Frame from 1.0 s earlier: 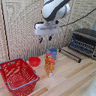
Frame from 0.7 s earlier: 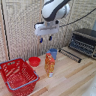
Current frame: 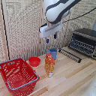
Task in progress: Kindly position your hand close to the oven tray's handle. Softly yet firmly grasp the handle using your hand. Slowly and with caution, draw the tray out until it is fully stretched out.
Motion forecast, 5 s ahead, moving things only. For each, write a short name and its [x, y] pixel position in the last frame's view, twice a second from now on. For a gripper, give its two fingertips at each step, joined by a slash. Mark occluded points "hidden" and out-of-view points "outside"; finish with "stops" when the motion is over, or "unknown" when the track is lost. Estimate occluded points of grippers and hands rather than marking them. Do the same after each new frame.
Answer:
gripper: [55, 38]/[48, 41] [58, 36]/[52, 41] [59, 37]/[53, 43] [64, 39]/[59, 46] [71, 40]/[67, 47] [76, 39]/[72, 45] [79, 42]/[74, 48] [85, 44]/[80, 49] [88, 45]/[83, 50] [88, 45]/[83, 50] [87, 45]/[86, 47]

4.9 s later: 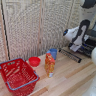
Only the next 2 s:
dark metal oven tray: [88, 43] [88, 43] [86, 44] [85, 45] [84, 45]
gripper: [87, 45]/[85, 48] [87, 45]/[87, 46] [85, 46]/[84, 46] [83, 47]/[82, 47] [81, 46]/[81, 46]

